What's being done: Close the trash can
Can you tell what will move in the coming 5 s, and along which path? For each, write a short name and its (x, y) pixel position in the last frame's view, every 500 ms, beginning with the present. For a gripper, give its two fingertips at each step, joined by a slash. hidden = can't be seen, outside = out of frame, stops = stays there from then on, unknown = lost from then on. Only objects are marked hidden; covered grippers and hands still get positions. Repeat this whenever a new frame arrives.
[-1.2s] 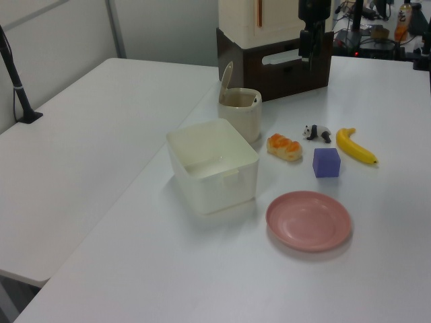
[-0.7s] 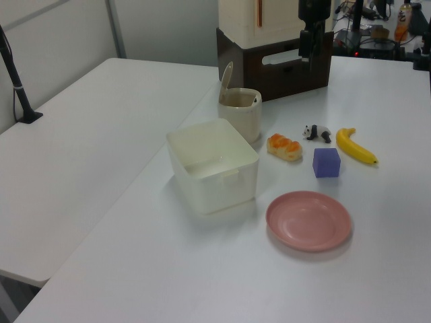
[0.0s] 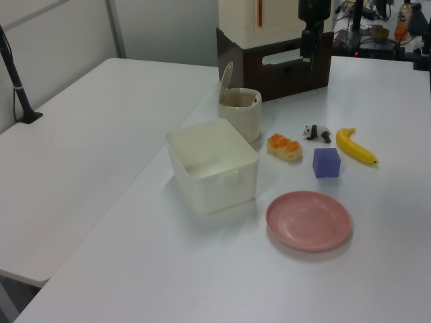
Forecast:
gripper: (314, 56)/(306, 69) (313, 58)/(307, 70) (310, 67)/(310, 68) (310, 67)/(310, 68) (307, 67)/(307, 67) (277, 60)/(276, 60) (245, 49)/(245, 50) (222, 44)/(222, 44) (218, 50)/(218, 50) (227, 59)/(227, 59) (236, 64)/(236, 64)

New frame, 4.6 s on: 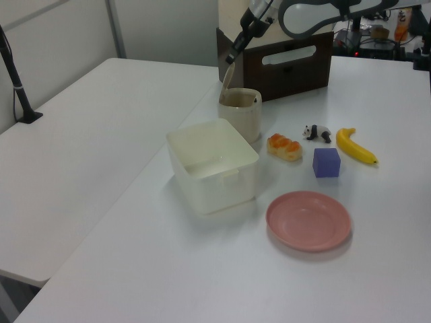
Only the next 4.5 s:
cream trash can lid: (228, 81) (231, 84) (235, 89) (238, 94) stops
gripper: (228, 61)/(228, 61) (237, 65)/(237, 65) (241, 75)/(241, 76) (253, 93)/(253, 93) (254, 98)/(254, 98) (253, 95)/(253, 95) (273, 70)/(273, 70) (297, 57)/(297, 57) (313, 60)/(310, 65) (317, 51)/(310, 64)

